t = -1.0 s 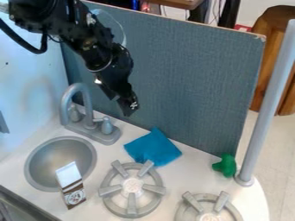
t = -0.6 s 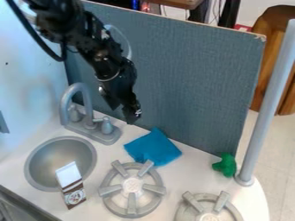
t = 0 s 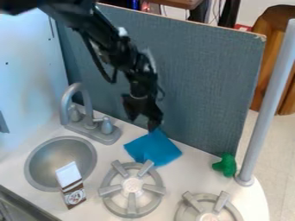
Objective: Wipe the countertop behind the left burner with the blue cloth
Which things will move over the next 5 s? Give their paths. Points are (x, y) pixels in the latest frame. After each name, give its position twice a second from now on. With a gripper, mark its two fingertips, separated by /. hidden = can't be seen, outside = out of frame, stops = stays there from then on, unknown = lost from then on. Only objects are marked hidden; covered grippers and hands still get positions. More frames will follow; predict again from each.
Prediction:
blue cloth: (153, 148) (153, 148) (153, 148) (153, 148) (153, 148) (153, 148) (153, 148) (158, 150) (166, 154) (173, 157) (176, 158)
black robot gripper: (132, 120)/(151, 131) (135, 130)/(154, 141) (127, 135)/(147, 147) (111, 129)/(130, 139) (104, 129)/(123, 139) (114, 133)/(132, 142) (124, 134)/(143, 144) (132, 141)/(150, 151) (141, 145)/(158, 156) (149, 149)/(166, 160) (151, 148)/(168, 159)

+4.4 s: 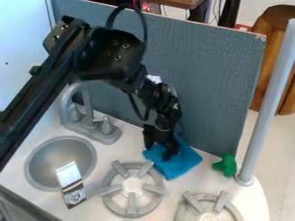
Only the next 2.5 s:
blue cloth: (172, 157) (175, 158) (178, 159) (176, 158) (159, 152) (141, 145)
black robot gripper: (148, 149)/(165, 160) (151, 148)/(168, 159) (153, 148)/(171, 159) (152, 146)/(169, 157) (135, 142)/(152, 152) (117, 137)/(135, 146)

